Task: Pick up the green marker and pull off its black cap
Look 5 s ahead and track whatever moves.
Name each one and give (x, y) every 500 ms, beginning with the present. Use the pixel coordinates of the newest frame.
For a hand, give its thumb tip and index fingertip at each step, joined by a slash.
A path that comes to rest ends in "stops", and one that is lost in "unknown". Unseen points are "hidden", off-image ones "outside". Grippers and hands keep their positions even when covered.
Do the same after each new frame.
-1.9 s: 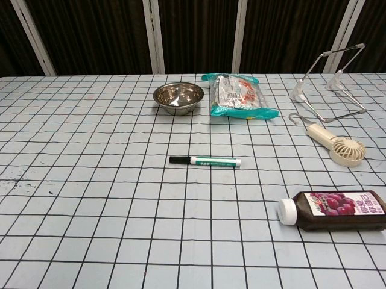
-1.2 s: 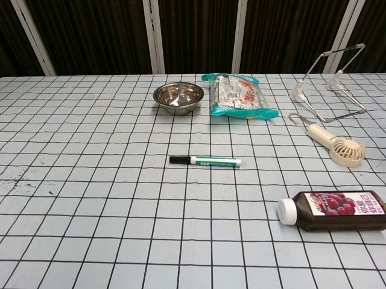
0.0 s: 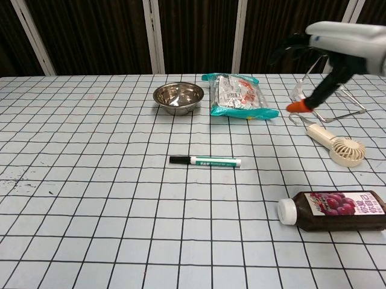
green and white marker: (214, 161) (214, 161) (214, 161) (214, 161) (214, 161) (214, 161) (214, 162) (212, 161) (219, 145) (227, 103) (204, 53)
black marker cap: (180, 160) (180, 160) (180, 160) (180, 160) (180, 160) (180, 160) (180, 160) (177, 162) (181, 145) (182, 101) (145, 53)
right robot hand: (289, 108)/(272, 62) (229, 141)/(217, 108) (219, 159)/(212, 138) (219, 164)/(214, 148) (219, 167)/(215, 154) (222, 166)/(219, 156) (226, 167)/(223, 157) (224, 166)/(221, 156) (231, 151)/(229, 139) (242, 110)/(241, 97) (224, 60)/(225, 43)

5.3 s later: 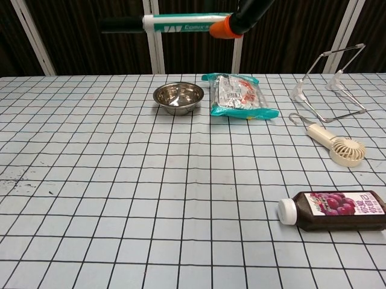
green and white marker: (191, 23) (154, 28) (125, 7) (117, 3) (120, 2) (119, 1) (119, 2) (138, 19) (169, 46) (190, 77) (197, 88)
black marker cap: (122, 25) (89, 23) (54, 10) (46, 4) (47, 4) (47, 3) (43, 2) (25, 7) (1, 21) (15, 101) (73, 132)
left robot hand: outside (19, 34)/(9, 0) (28, 35)/(18, 0) (34, 17)/(29, 0) (43, 16)/(37, 0) (49, 17)/(41, 0) (48, 15)/(40, 0) outside outside outside (71, 138)/(69, 126)
right robot hand: (212, 30)/(216, 11) (176, 36)/(179, 18) (148, 13)/(150, 0) (137, 7)/(140, 0) (138, 6)/(141, 0) (136, 4)/(140, 0) (140, 5)/(143, 0) (162, 22)/(165, 12) (192, 50)/(194, 33) (210, 82)/(212, 68) (218, 93)/(217, 79)

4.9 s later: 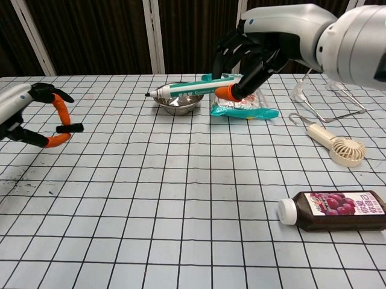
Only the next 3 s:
green and white marker: (196, 88) (201, 90) (208, 87) (218, 107) (226, 141) (233, 162) (236, 169)
black marker cap: (70, 128) (85, 145) (113, 165) stops
left robot hand: (68, 135)/(66, 123) (81, 151)/(82, 140) (82, 153)/(91, 115) (45, 120)/(55, 73) outside outside outside
right robot hand: (217, 92)/(216, 78) (221, 95)/(222, 81) (230, 92)/(230, 78) (236, 113)/(237, 100) (241, 146)/(241, 135) (250, 163)/(246, 148) (262, 160)/(255, 123)

